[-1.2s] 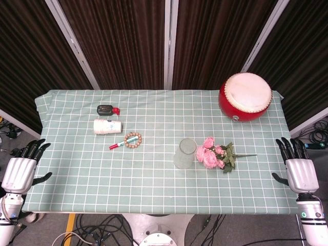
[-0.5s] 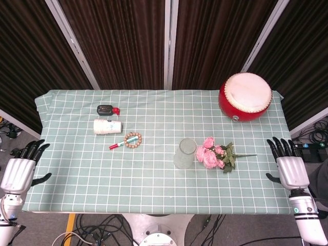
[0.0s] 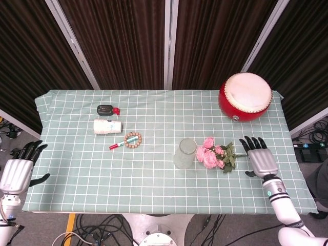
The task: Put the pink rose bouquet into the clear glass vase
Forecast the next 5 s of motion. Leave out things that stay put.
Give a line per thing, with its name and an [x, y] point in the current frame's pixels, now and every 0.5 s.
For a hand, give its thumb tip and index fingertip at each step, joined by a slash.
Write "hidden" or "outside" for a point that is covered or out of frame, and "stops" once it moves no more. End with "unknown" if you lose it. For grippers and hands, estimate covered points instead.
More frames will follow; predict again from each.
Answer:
pink rose bouquet: [219, 155] [219, 155] [220, 155] [222, 159] [236, 151] [236, 141] [221, 136] [207, 135] [203, 136] [191, 134] [183, 133]
left robot hand: [49, 175]/[47, 145] [44, 174]/[40, 145] [42, 175]/[37, 146] [41, 176]/[36, 147] [44, 176]/[40, 146] [46, 175]/[43, 146] [46, 176]/[43, 147] [45, 177]/[42, 147] [45, 177]/[42, 148] [43, 178]/[39, 149] [43, 177]/[39, 148]
right robot hand: [246, 172]/[240, 139] [227, 164]/[217, 138] [222, 163]/[218, 138] [224, 160]/[217, 136] [242, 154]/[235, 129] [244, 142]/[233, 112] [224, 137]/[210, 106] [207, 138]/[192, 110] [201, 140]/[189, 114] [193, 149]/[192, 117] [197, 158]/[204, 120]

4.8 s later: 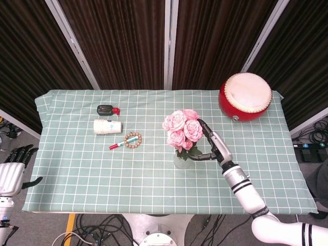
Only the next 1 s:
right robot hand: [188, 156]/[194, 118] [210, 159]/[219, 121] [265, 168]/[269, 134]

